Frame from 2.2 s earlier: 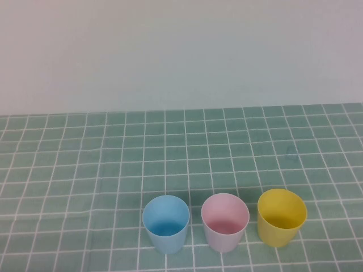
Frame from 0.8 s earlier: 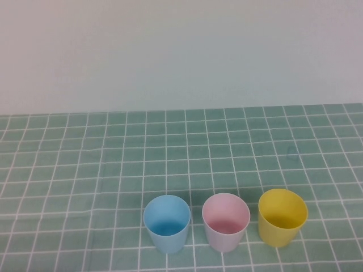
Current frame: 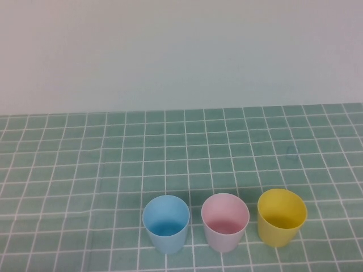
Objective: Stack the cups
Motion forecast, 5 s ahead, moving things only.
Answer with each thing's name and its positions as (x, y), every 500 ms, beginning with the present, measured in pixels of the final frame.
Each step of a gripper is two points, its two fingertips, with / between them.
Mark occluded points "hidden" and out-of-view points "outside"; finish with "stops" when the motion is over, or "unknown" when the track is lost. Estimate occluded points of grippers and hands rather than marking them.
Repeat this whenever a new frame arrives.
robot's left gripper: outside outside outside outside outside outside outside outside outside (62, 209)/(62, 209) (86, 169)/(86, 169)

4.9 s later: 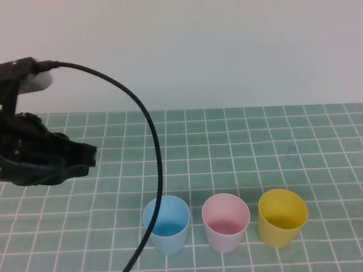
blue plastic cup: (166, 224) (166, 224) (166, 224) (166, 224) (174, 220) (193, 211) (213, 202) (225, 199) (225, 206) (225, 213) (225, 215)
robot's left gripper: (86, 170)/(86, 170) (138, 194)/(138, 194) (150, 206)/(160, 210) (142, 196)/(166, 207) (144, 211)/(155, 217) (134, 150)/(134, 150) (204, 163)/(205, 164) (209, 187)/(209, 187) (208, 184)/(214, 187) (191, 119)/(191, 119) (135, 107)/(135, 107)
robot's right gripper: outside outside outside outside outside outside outside outside outside outside (326, 220)/(339, 206)

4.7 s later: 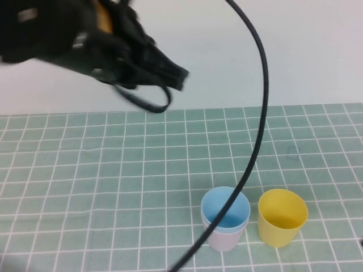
yellow plastic cup: (282, 218) (282, 218) (282, 218) (289, 188) (257, 183) (230, 198) (226, 210) stops
robot's left gripper: (160, 66)/(160, 67) (113, 140)/(113, 140) (89, 161)/(89, 161) (63, 153)/(63, 153) (58, 161)/(58, 161) (54, 160)/(54, 160) (57, 161)/(57, 161) (119, 160)/(119, 160) (156, 167)/(156, 167) (160, 172)/(160, 172) outside
robot's right gripper: outside (302, 209)/(318, 194) (286, 213)/(301, 201) (304, 191)/(305, 190) (260, 154)/(261, 153) (242, 179)/(244, 178) (233, 161)/(242, 155) (297, 69)/(299, 68) outside outside outside

